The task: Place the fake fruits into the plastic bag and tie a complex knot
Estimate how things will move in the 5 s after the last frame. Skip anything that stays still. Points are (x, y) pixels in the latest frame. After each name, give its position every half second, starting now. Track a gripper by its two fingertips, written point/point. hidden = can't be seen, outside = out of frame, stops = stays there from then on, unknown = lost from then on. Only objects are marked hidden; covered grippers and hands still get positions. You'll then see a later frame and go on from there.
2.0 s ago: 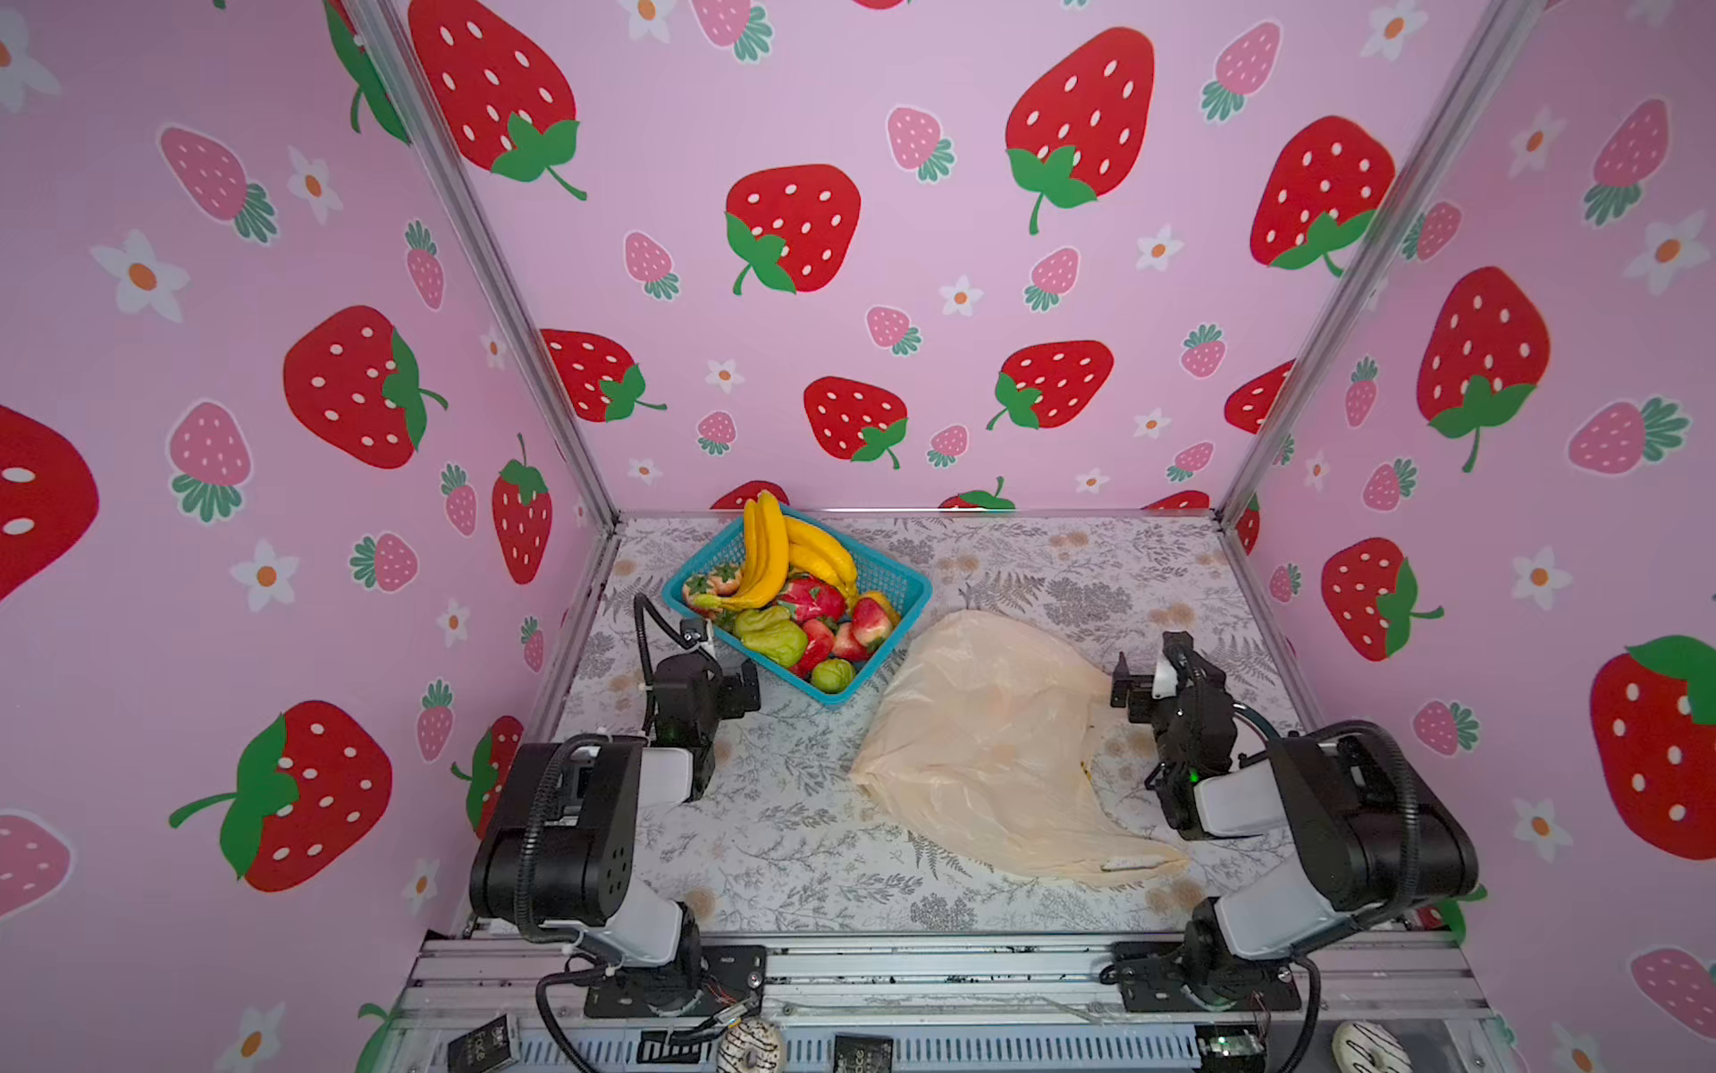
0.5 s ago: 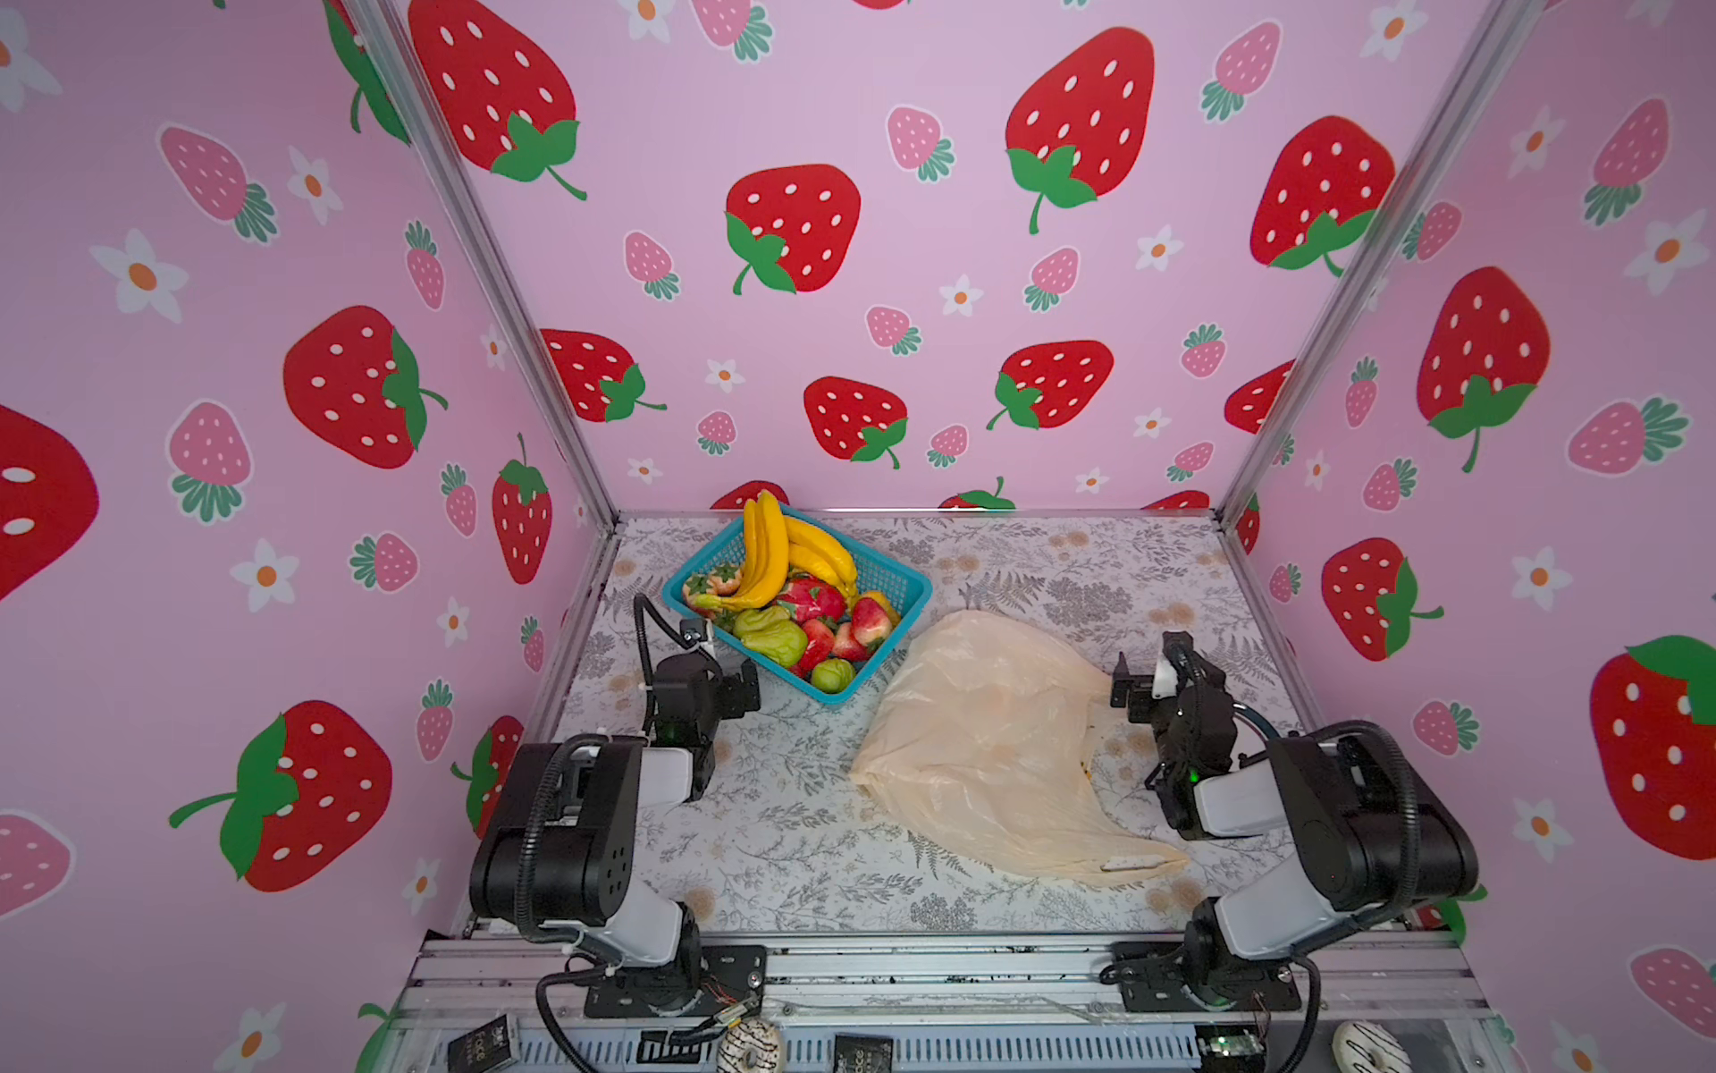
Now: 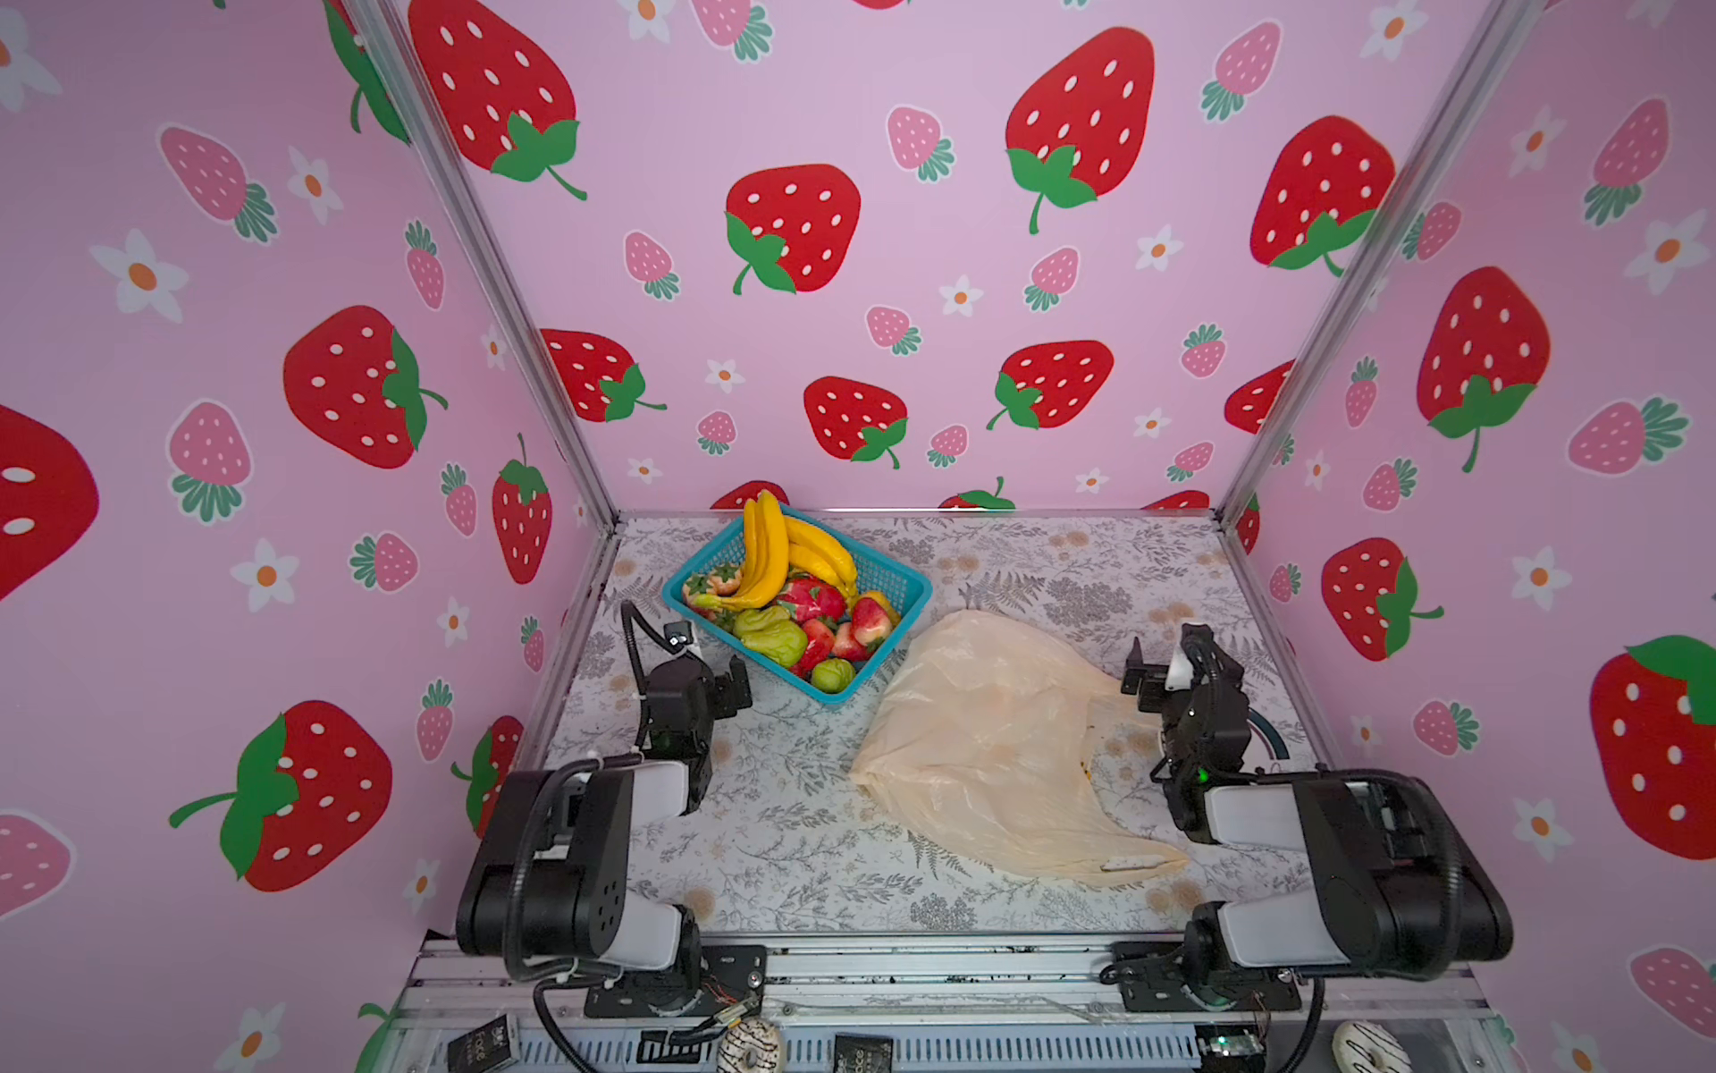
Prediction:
beige plastic bag: (992, 743) (992, 743) (992, 743) (992, 743) (992, 743) (991, 743) (1008, 712) (1112, 559) (1093, 554) (1019, 611) (989, 633)
teal fruit basket: (796, 606) (796, 606) (797, 605) (797, 593) (787, 562) stops
green fake fruit: (769, 636) (769, 636) (769, 634) (768, 620) (761, 589) stops
red fake apple: (815, 641) (815, 641) (815, 640) (815, 636) hidden (807, 587) stops
red-yellow fake peach: (869, 622) (869, 622) (870, 621) (872, 606) (862, 572) stops
robot's left gripper: (670, 670)/(733, 659) (635, 650)/(697, 617) (788, 692)/(847, 682) (830, 689)/(886, 682) (808, 640)/(864, 628) (829, 646)/(889, 639) (823, 658)/(883, 650) (799, 650)/(864, 642) (748, 680)/(813, 665) stops
robot's right gripper: (1143, 639)/(1213, 647) (1154, 624)/(1221, 642) (1107, 632)/(1167, 645) (1103, 633)/(1162, 647) (1080, 634)/(1133, 649) (1065, 704)/(1096, 713) (1063, 698)/(1063, 698) (1164, 505)/(1164, 505) (969, 642)/(969, 642) (895, 692)/(922, 659) (939, 700)/(988, 655)

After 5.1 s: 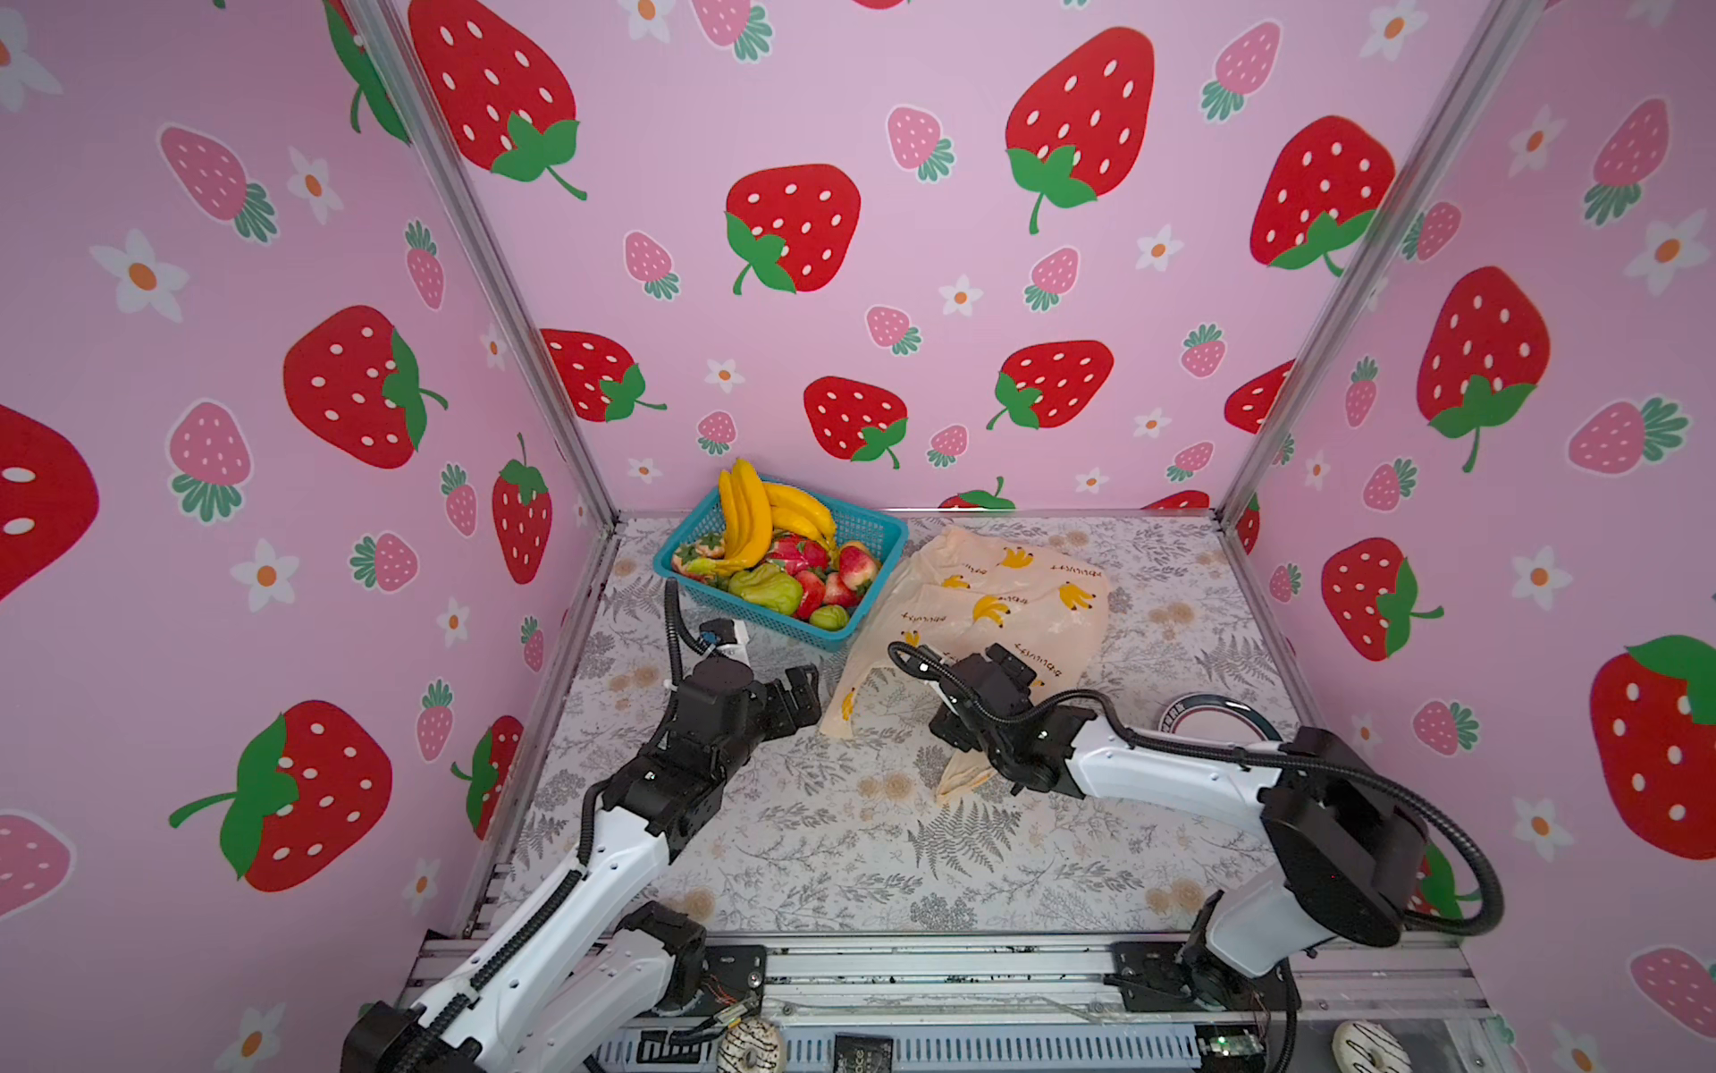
beige plastic bag: (989, 633) (989, 633) (998, 644) (992, 668) (978, 663) (986, 663) (989, 650) (993, 659) (1002, 669) (1010, 670) (1020, 681)
robot's left gripper: (752, 688)/(814, 671) (752, 694)/(814, 677) (820, 701)/(884, 711) (873, 682)/(941, 708) (868, 677)/(936, 704) (871, 673)/(920, 688) (882, 673)/(890, 675) (940, 670)/(941, 670) (902, 654)/(906, 654) (871, 623)/(910, 625) (792, 633)/(838, 623)
robot's right gripper: (940, 697)/(986, 652) (970, 670)/(988, 651) (1017, 616)/(1017, 616) (1013, 644)/(1013, 644) (1003, 650)/(1003, 650) (1013, 643)/(1013, 643) (1019, 636)/(1019, 636) (999, 649)/(1029, 631) (1001, 642)/(1002, 641) (1014, 629)/(1014, 629) (1021, 618)/(1021, 618)

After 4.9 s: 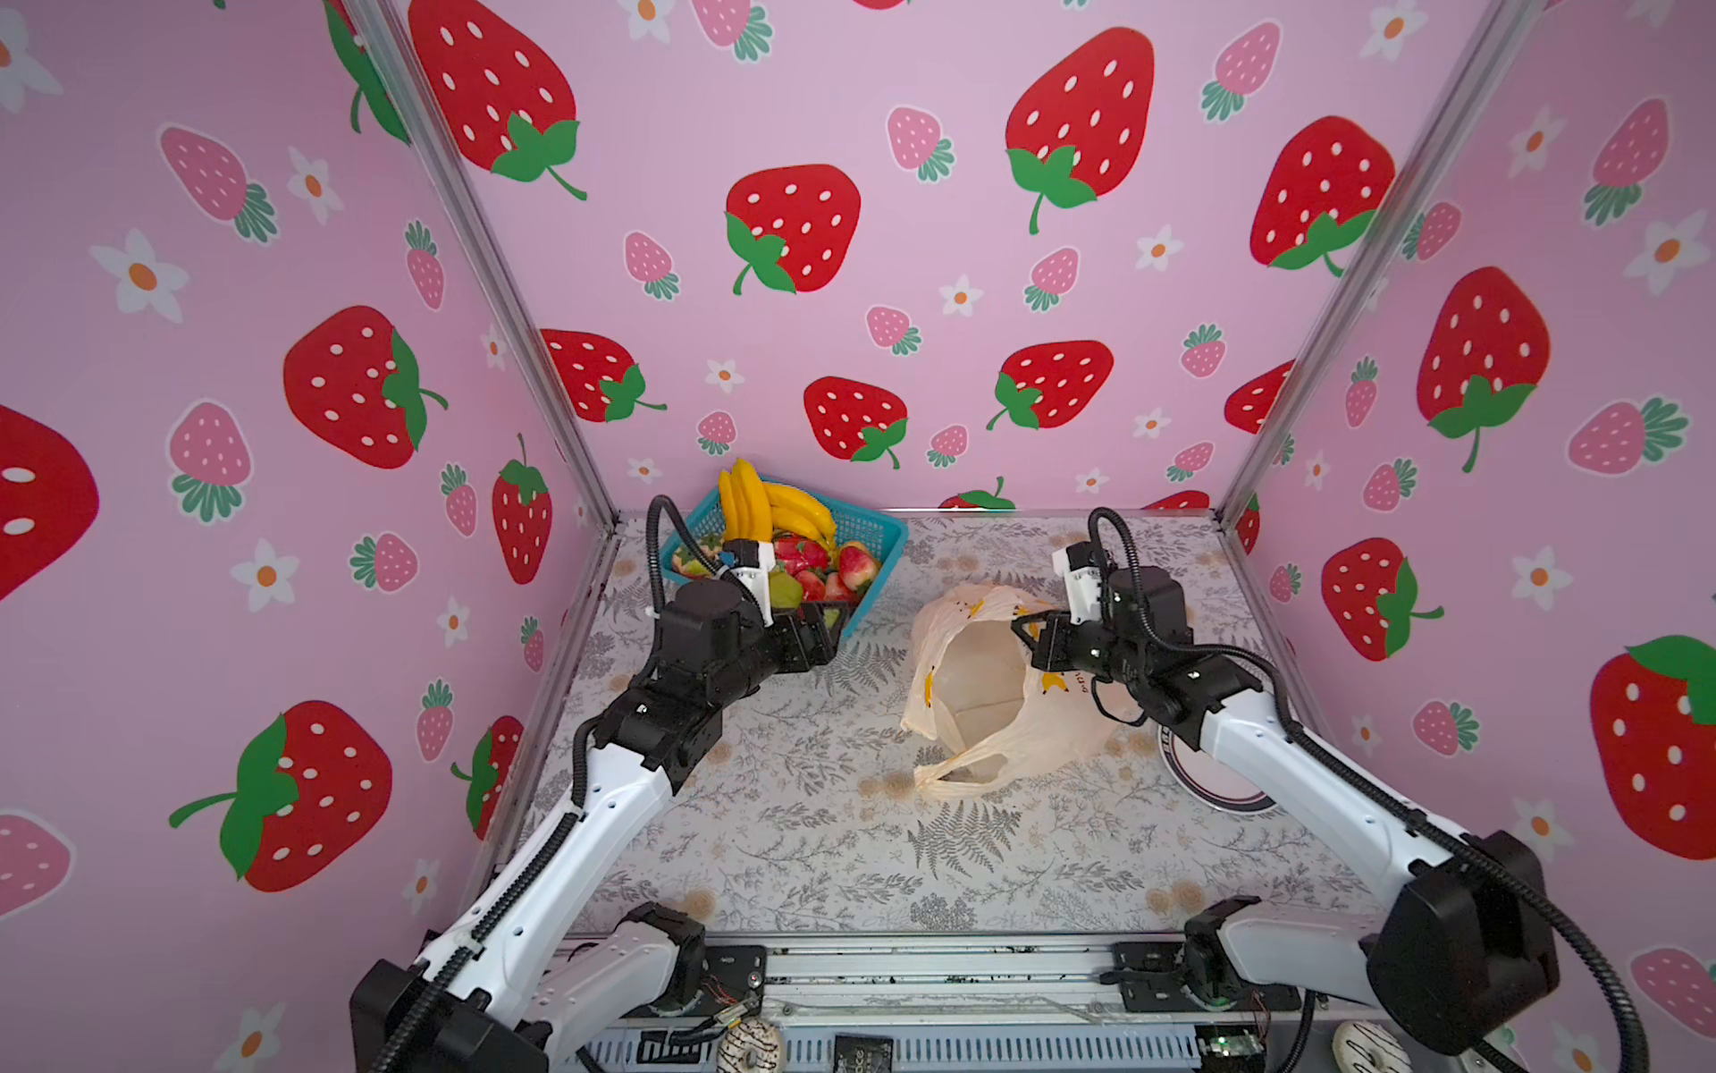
beige plastic bag: (1013, 684) (1016, 672) (1001, 656) (988, 629) (1008, 654) (1024, 665) (1025, 667) (999, 655) (997, 649) (1027, 656) (1019, 658)
robot's left gripper: (800, 614)/(847, 608) (832, 721)/(874, 710) (917, 687)/(946, 682) (878, 690)/(900, 686) (893, 677)/(933, 691) (907, 628)/(917, 630) (875, 616)/(891, 613) (814, 641)/(849, 632) (787, 639)/(831, 628) (737, 588)/(789, 572) (757, 593)/(807, 581)
robot's right gripper: (1013, 621)/(1014, 621) (1036, 603)/(1036, 603) (1030, 597)/(1030, 597) (1084, 565)/(1084, 566) (1048, 603)/(1048, 603) (1057, 620)/(1058, 620) (1053, 621)/(1053, 621) (1041, 591)/(1041, 592) (1043, 580)/(1043, 580) (1045, 594)/(1045, 594) (1036, 605)/(1037, 605)

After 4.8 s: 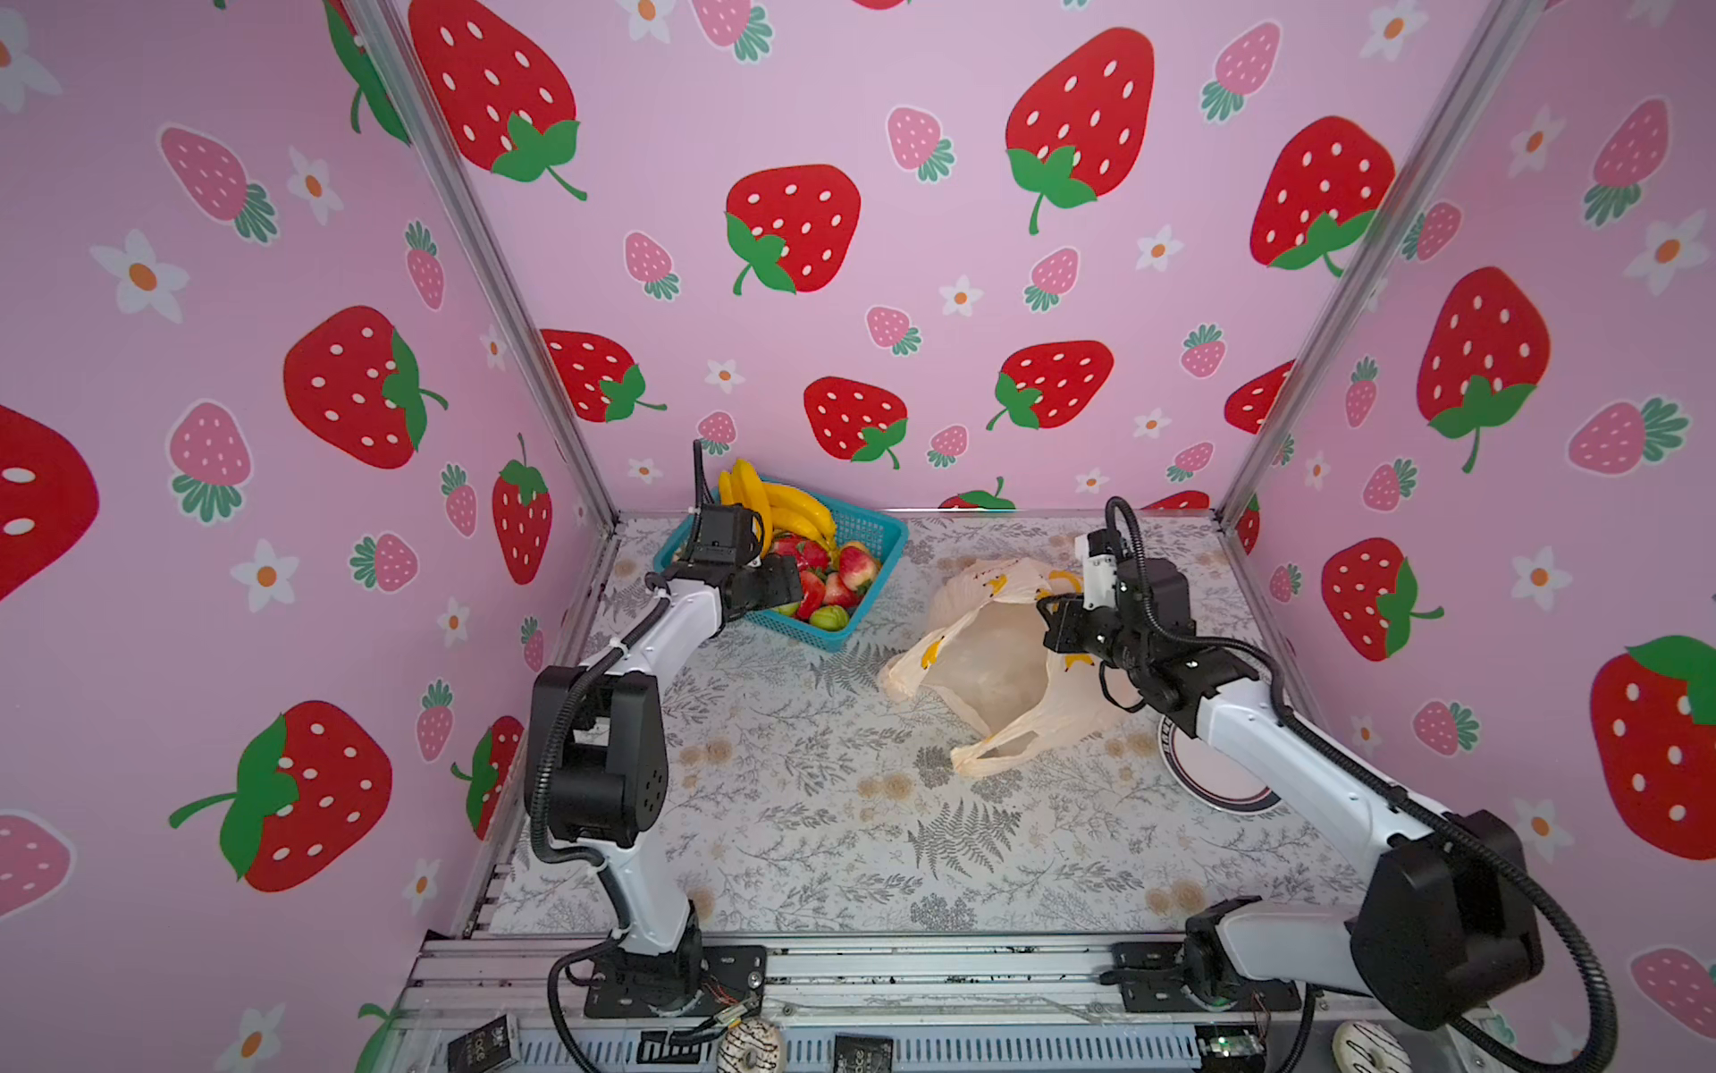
green fake fruit: (767, 587) (771, 587) (774, 590) (771, 590) (820, 617) (884, 651) (947, 685) (974, 685) stops
robot's left gripper: (747, 592)/(800, 580) (772, 594)/(809, 585) (773, 605)/(808, 596) (780, 608)/(799, 603) (785, 608)/(794, 605) (898, 696)/(907, 699) (941, 711)/(951, 715) (955, 687)/(965, 690) (973, 683)/(1008, 692) (906, 679)/(950, 694) (846, 769)/(883, 759)
robot's right gripper: (1040, 600)/(1041, 600) (1032, 603)/(1033, 603) (1028, 610)/(1028, 610) (1026, 611)/(1026, 611) (1028, 611)/(1028, 611) (1032, 598)/(1032, 598) (1009, 620)/(1010, 620) (992, 649)/(992, 650) (998, 640)/(998, 640) (1022, 626)/(1022, 626) (1021, 626)/(1021, 626)

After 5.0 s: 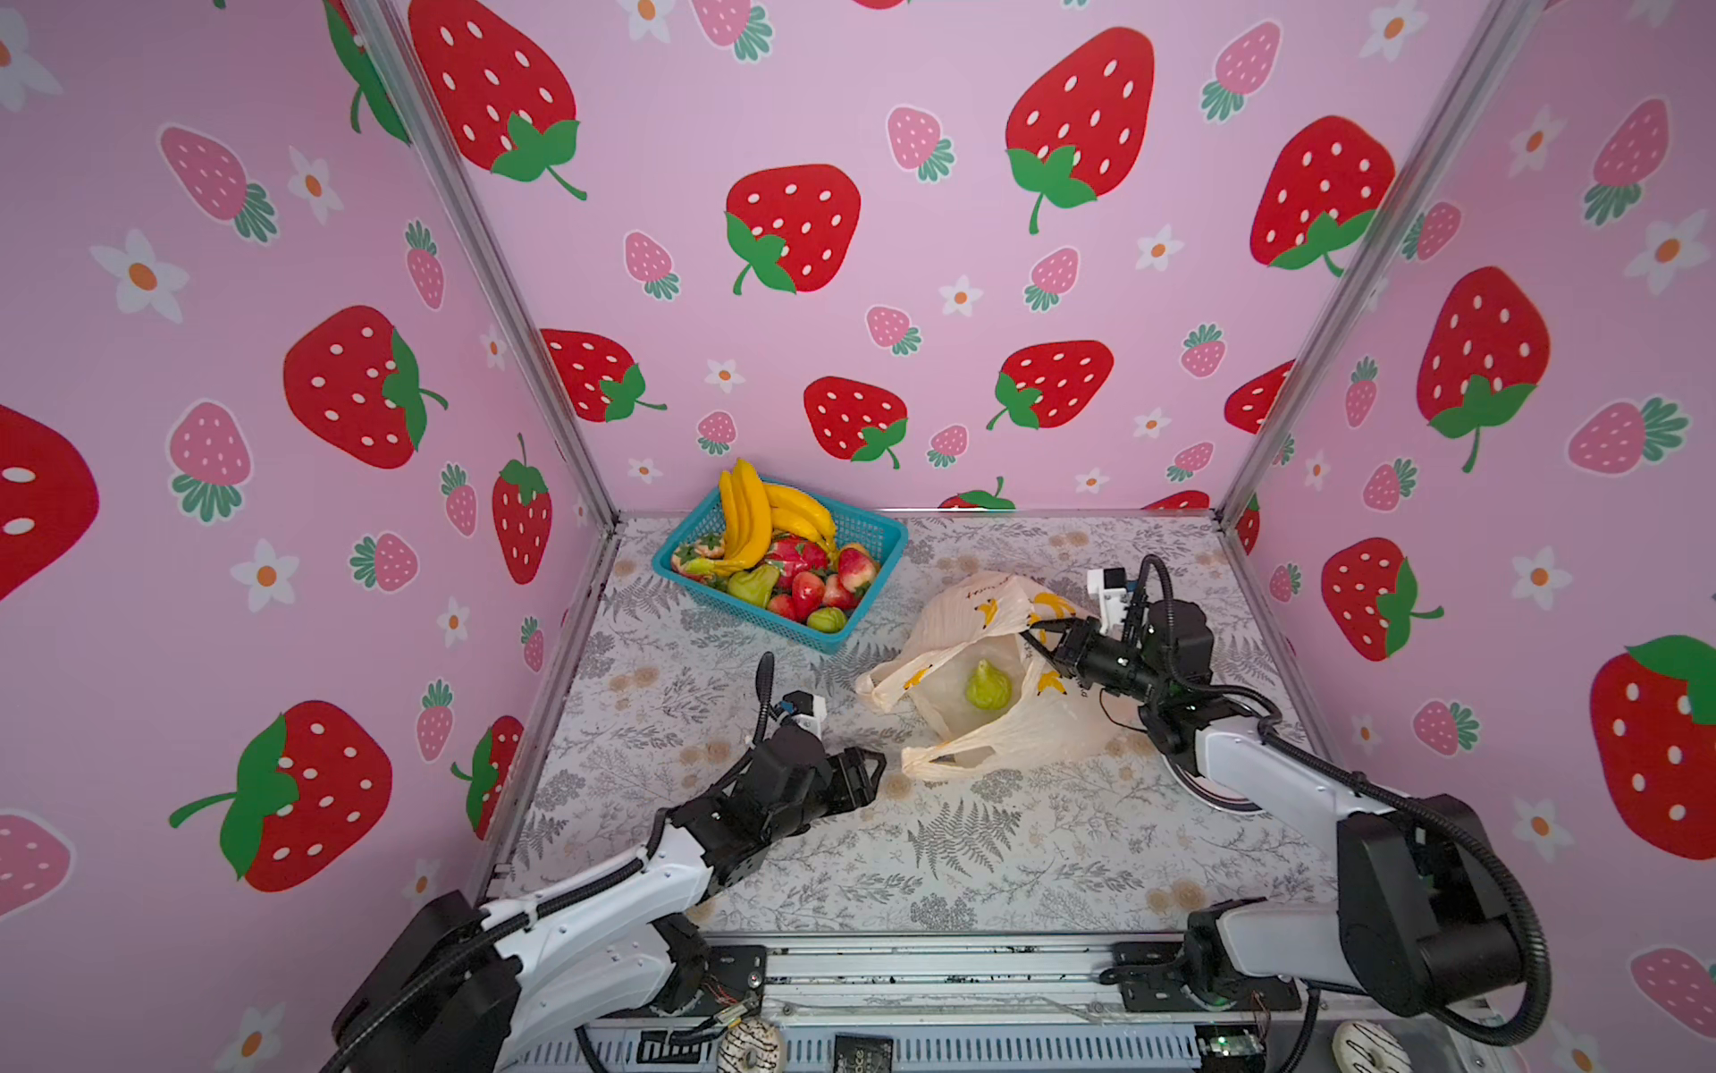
robot's left gripper: (846, 769)/(883, 759) (925, 731)/(957, 718) (955, 735)/(973, 727) (984, 692)/(984, 692) (945, 700)/(968, 698) (771, 622)/(814, 609) (765, 559)/(809, 547) (792, 578)/(834, 579) (799, 584)/(833, 586) (799, 579)/(825, 580) (808, 627)/(838, 627)
robot's right gripper: (1021, 626)/(1021, 626) (1020, 623)/(1020, 623) (1019, 623)/(1019, 623) (1060, 584)/(1060, 584) (1079, 589)/(1079, 589) (1073, 587)/(1073, 587) stops

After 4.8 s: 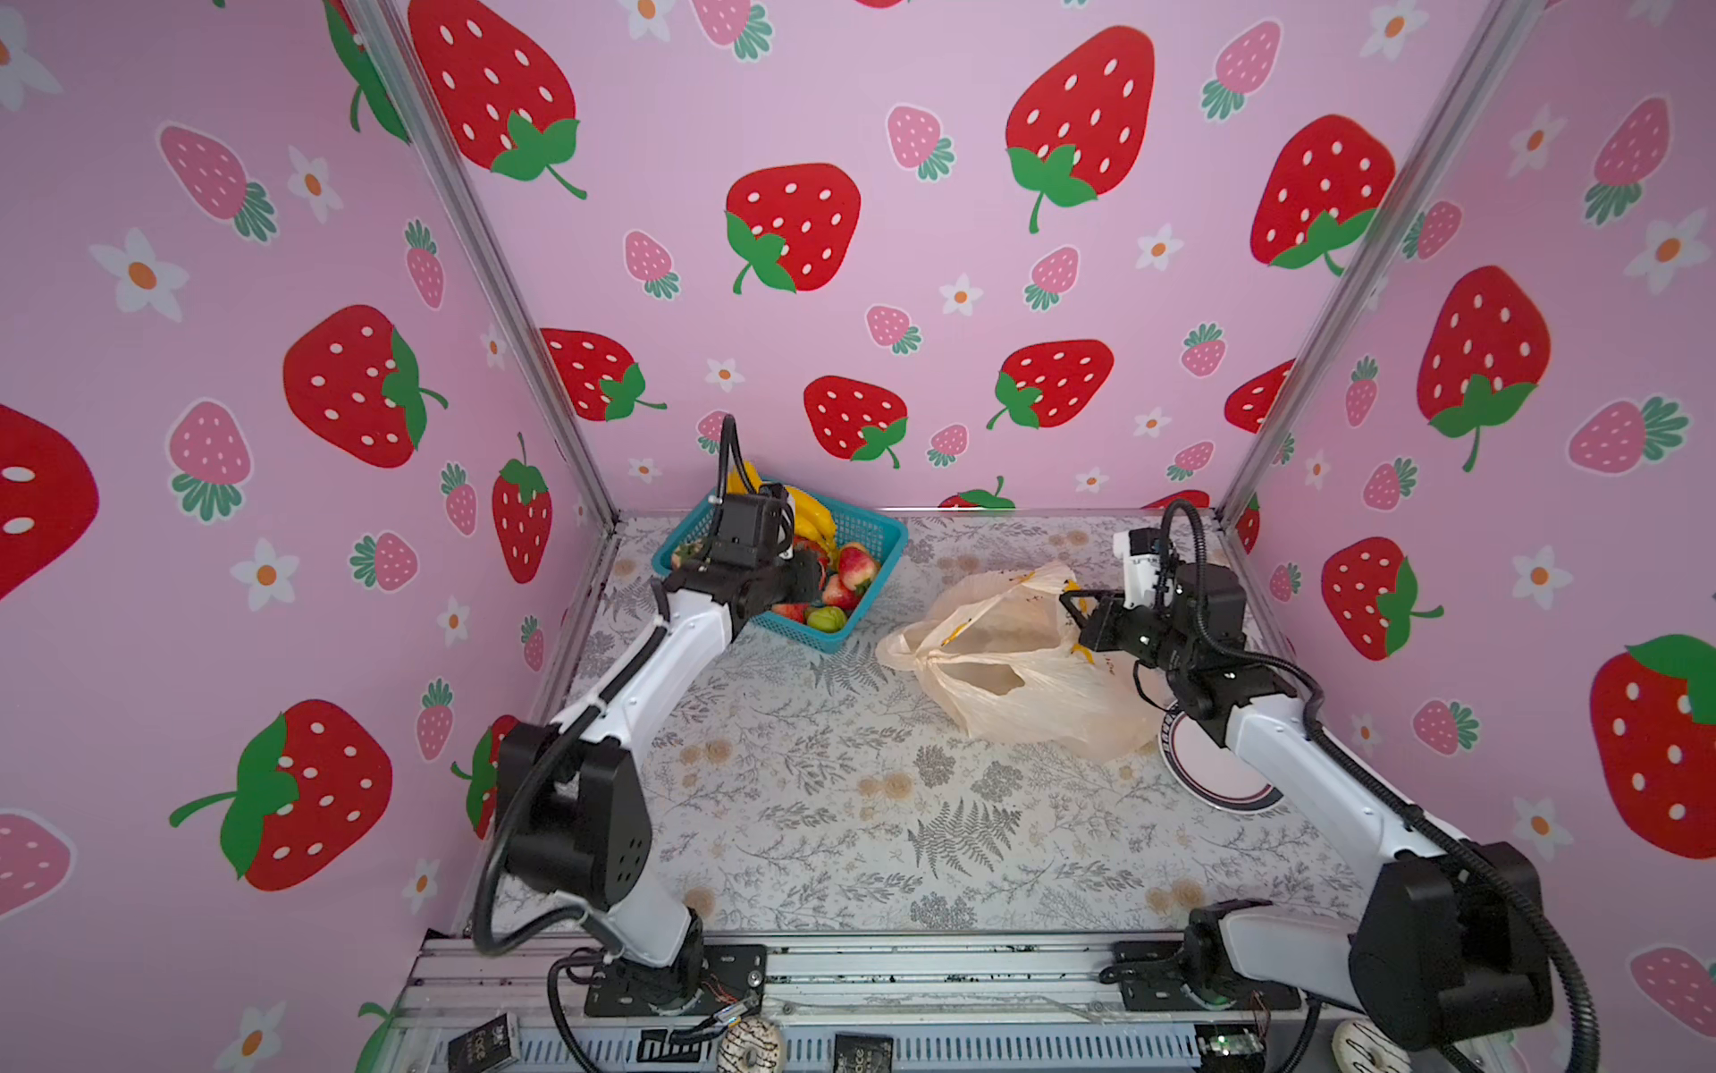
red fake apple: (799, 582) (873, 651) (938, 690) (987, 684) (987, 689) hidden hidden hidden hidden hidden hidden
robot's left gripper: (793, 574)/(822, 573) (865, 696)/(894, 699) (927, 636)/(953, 638) (982, 662)/(1006, 663) (974, 659)/(1009, 663) (950, 663)/(981, 673) (871, 653)/(903, 663) (827, 572)/(867, 563) (835, 569)/(870, 557) (849, 565)/(873, 554) (847, 552)/(864, 545)

